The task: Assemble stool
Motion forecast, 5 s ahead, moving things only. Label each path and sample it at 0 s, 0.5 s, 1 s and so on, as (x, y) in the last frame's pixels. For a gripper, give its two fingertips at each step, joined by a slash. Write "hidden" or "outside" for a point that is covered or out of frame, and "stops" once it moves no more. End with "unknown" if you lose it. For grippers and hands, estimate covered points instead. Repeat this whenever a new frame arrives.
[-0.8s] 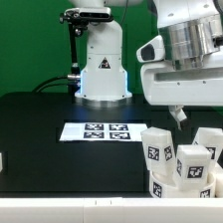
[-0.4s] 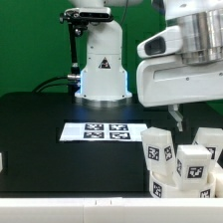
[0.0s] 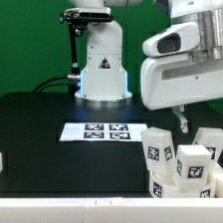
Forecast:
white tagged stool leg: (206, 151) (206, 151) (206, 151) (207, 151) (209, 152) (210, 152) (204, 154) (203, 156) (201, 156) (200, 155) (198, 155)
white tagged stool leg: (159, 153) (159, 153) (159, 153) (159, 152) (161, 151) (164, 148) (165, 147) (166, 147) (166, 147) (166, 147) (164, 147)
white tagged stool leg: (192, 168) (192, 168) (192, 168) (191, 168) (190, 167) (184, 164) (179, 163) stops
round white stool seat: (183, 186) (183, 186) (183, 186) (183, 186) (183, 185) (182, 182) (180, 181) stops
gripper: (193, 131)/outside (206, 135)/outside (214, 142)/(209, 133) (211, 147)/(206, 141) (205, 147)/(212, 142) (203, 147)/(217, 143) (191, 148)/(214, 147) (189, 143)/outside (202, 131)/outside outside outside/(199, 125)

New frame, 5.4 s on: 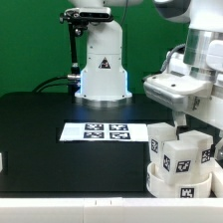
white tagged stool leg: (197, 154) (199, 156) (199, 158) (199, 160) (199, 160) (198, 161) (202, 163) (205, 164) (208, 165) stops
white tagged stool leg: (163, 146) (166, 147) (173, 148) (180, 148) (185, 148) (190, 147) (189, 148) (185, 147) (182, 147) stops
white tagged stool leg: (179, 163) (180, 163) (173, 162) (167, 160) (163, 159) (159, 158) (160, 162) (162, 162) (164, 162) (166, 161) (167, 158)
round white stool seat: (179, 180) (181, 181) (180, 180) (179, 180) (181, 182) (182, 184) (184, 187) (183, 186) (183, 186) (182, 184) (180, 180)
gripper: (215, 155)/(184, 138) (204, 154)/(189, 144) (193, 152)/(194, 143) (191, 152)/(200, 144) (181, 151)/(203, 147) (187, 149)/(211, 150) (198, 150)/(217, 155) (215, 149)/outside (221, 151)/(221, 159) outside/(221, 160) outside/(221, 161)

